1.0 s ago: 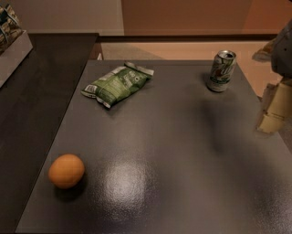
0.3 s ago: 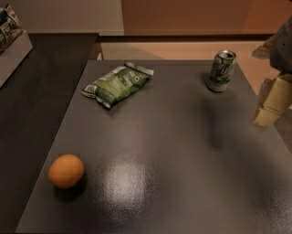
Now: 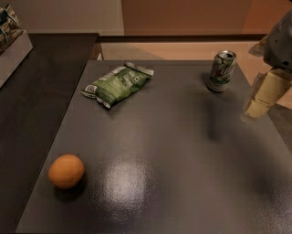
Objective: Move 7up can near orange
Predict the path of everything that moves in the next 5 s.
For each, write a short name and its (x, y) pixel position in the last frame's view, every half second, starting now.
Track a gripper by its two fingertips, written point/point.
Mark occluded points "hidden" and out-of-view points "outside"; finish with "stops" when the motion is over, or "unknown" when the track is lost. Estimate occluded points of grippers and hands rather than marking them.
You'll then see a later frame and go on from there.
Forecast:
7up can: (222, 71) (222, 71) (222, 71) (222, 71) (222, 71) (222, 71) (222, 71) (222, 71) (223, 70) (222, 72) (215, 78)
robot gripper with tan fingers: (245, 119)/(250, 51) (238, 104)/(251, 45) (233, 88)/(254, 38) (229, 84)/(251, 39) (225, 80)/(248, 40) (221, 82)/(244, 44) (218, 81)/(240, 46) (217, 77)/(232, 53) (216, 73)/(224, 59) (216, 76)/(223, 61) (210, 83)/(216, 66)

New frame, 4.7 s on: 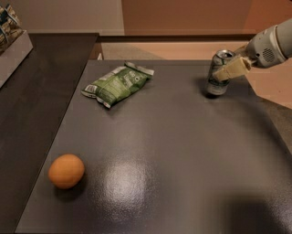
7up can: (220, 73) (213, 81) (199, 93) (180, 106) (156, 116) (137, 122) (124, 128) (114, 132) (108, 135) stops
robot gripper with tan fingers: (215, 77)/(221, 62) (207, 86)/(213, 68) (194, 101)/(199, 78) (177, 116)/(179, 90) (156, 128)/(154, 99) (138, 133)/(133, 103) (124, 139)/(119, 108) (115, 144)/(109, 113) (109, 146)/(102, 115) stops

